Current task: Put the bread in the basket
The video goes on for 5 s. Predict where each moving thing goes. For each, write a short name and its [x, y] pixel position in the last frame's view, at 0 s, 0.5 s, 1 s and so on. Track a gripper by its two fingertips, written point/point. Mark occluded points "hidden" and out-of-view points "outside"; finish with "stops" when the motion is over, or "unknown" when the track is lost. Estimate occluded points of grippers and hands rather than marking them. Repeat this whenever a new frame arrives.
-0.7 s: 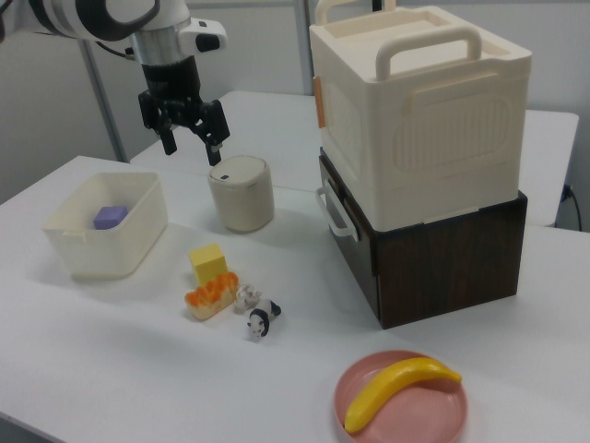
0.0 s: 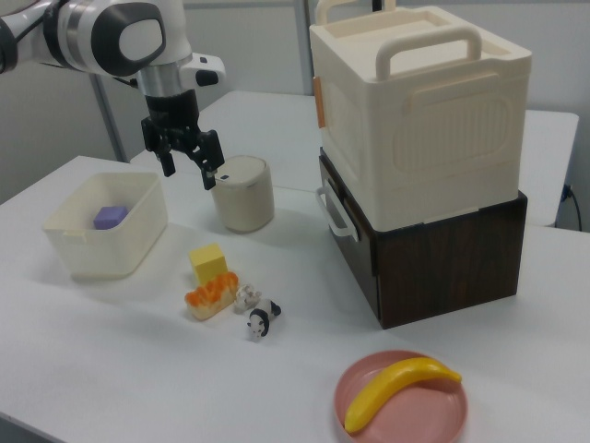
orange-topped bread: [212, 295] [212, 295] [212, 295] [212, 295] [212, 295] [213, 295] [214, 294] [214, 294] [209, 265] [201, 213] [195, 178]
black robot gripper: [170, 174]/[210, 187] [174, 211]/[213, 224] [178, 246]/[217, 261] [185, 265]/[223, 279] [193, 283]/[230, 297] [192, 283]/[229, 297] [189, 278]/[226, 292] [192, 285]/[225, 298] [190, 259]/[217, 270] [185, 208]/[204, 218] [170, 174]/[187, 182]

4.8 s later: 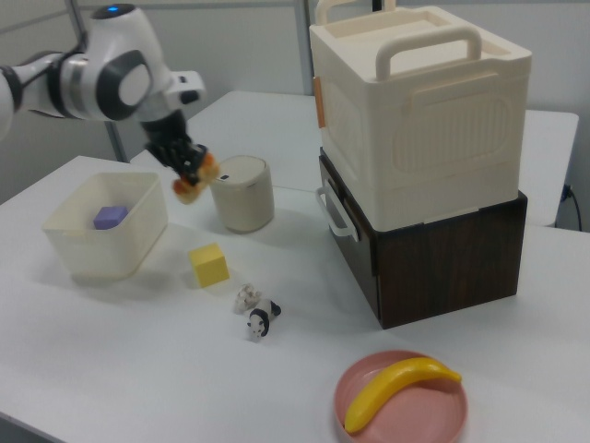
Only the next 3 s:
black robot gripper: [181, 174]/[195, 183] [145, 175]/[168, 182] [109, 176]/[141, 181] [74, 177]/[113, 180] [140, 162]/[176, 169] [160, 162]/[197, 172] [162, 165]/[201, 176]

